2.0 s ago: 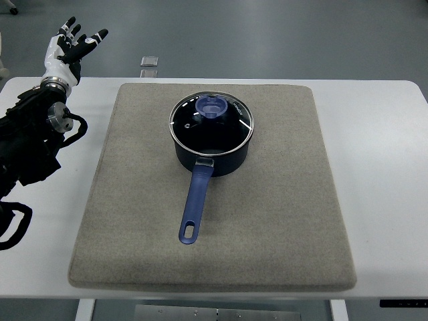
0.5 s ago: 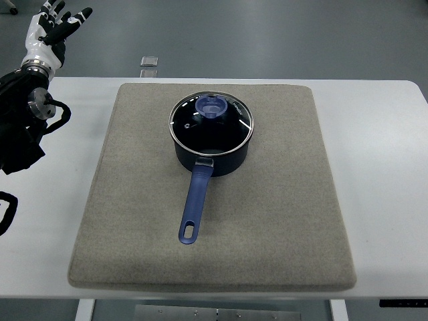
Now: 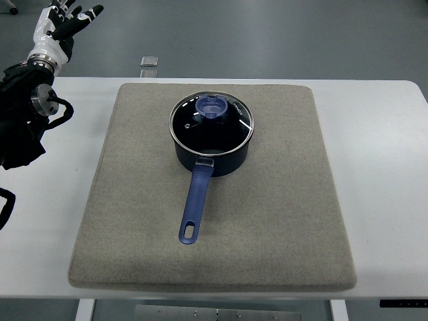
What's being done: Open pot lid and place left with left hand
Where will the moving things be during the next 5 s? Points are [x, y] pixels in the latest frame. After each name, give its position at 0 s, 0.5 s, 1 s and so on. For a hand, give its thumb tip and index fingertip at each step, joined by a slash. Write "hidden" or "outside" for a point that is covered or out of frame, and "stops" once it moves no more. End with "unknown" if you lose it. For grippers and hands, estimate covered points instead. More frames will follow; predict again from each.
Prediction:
white and black robot hand: [102, 7]/[70, 0] [118, 2]/[84, 0] [154, 5]/[130, 3] [167, 50]/[177, 30] [179, 95]/[225, 57] [177, 119]/[234, 87] [169, 122]/[223, 96] [168, 115]/[223, 95] [174, 121]/[226, 102] [181, 122]/[232, 106] [185, 123]/[235, 107]

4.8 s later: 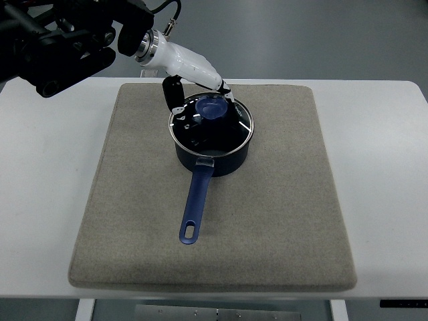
glass lid with blue knob: [211, 124] [211, 124] [211, 124] [211, 124] [207, 125] [205, 124] [207, 122] [193, 101] [154, 85] [127, 96] [120, 117]
white and black robot hand: [184, 122]/[233, 108] [186, 123]/[238, 107] [182, 123]/[234, 106] [183, 123]/[235, 107] [186, 120]/[228, 108] [189, 118]/[224, 108] [192, 116]/[226, 105] [181, 96]/[210, 86] [142, 82]/[168, 71] [116, 93]/[141, 81] [109, 115]/[134, 104]

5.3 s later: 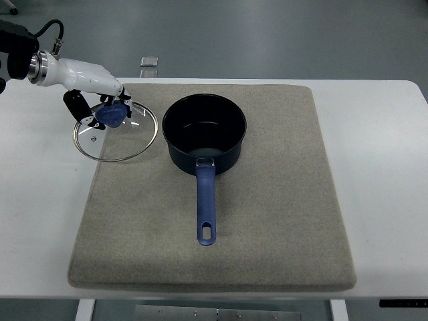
glass lid with blue knob: [116, 131] [124, 138] [128, 145] [129, 145] stops
white and black robot hand: [104, 128]/[129, 118] [113, 136]/[137, 125] [118, 143]/[141, 132] [119, 144]/[142, 133] [119, 146]/[143, 134] [118, 147]/[152, 126] [128, 100]/[163, 57] [151, 39]/[168, 6] [152, 9]/[147, 0] [130, 5]/[113, 0] [107, 2]/[78, 0]

